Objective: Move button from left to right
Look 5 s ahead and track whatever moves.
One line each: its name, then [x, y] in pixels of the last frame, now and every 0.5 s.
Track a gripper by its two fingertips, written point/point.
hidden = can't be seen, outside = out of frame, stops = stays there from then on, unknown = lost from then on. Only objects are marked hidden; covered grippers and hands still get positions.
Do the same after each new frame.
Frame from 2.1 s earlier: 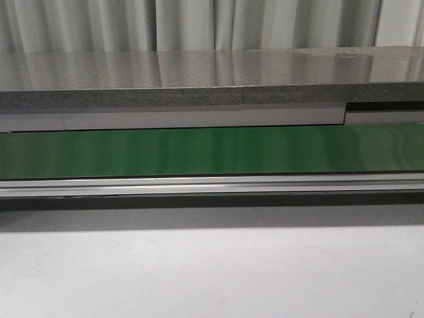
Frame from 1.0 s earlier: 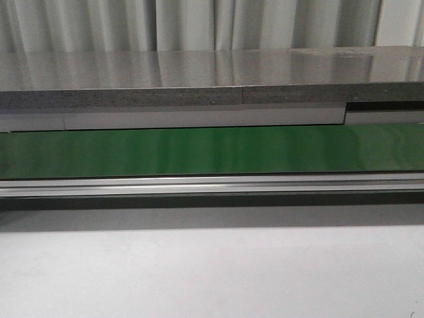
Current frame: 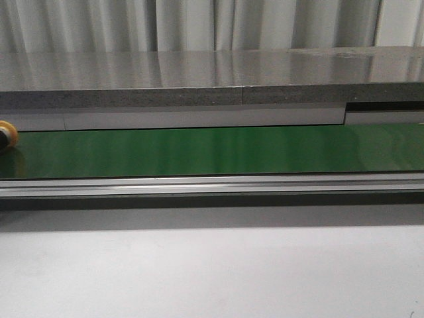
yellow and black push button: [4, 137] [27, 140] [50, 143] [80, 144] [114, 144] [148, 143] [180, 142] [211, 142] [239, 141] [267, 140] [297, 140]
robot's right gripper: outside outside outside outside outside outside outside outside outside [333, 71]/[384, 75] [284, 126]/[327, 127]

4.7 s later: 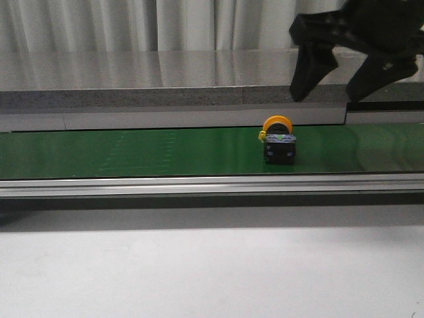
yellow and black push button: [278, 140] [309, 140] [321, 131] [338, 117] hidden hidden hidden hidden hidden hidden hidden
robot's right gripper: [298, 96]/[343, 99] [285, 138]/[328, 139] [294, 147]/[322, 147] [321, 112]/[350, 112] outside outside outside outside outside outside outside

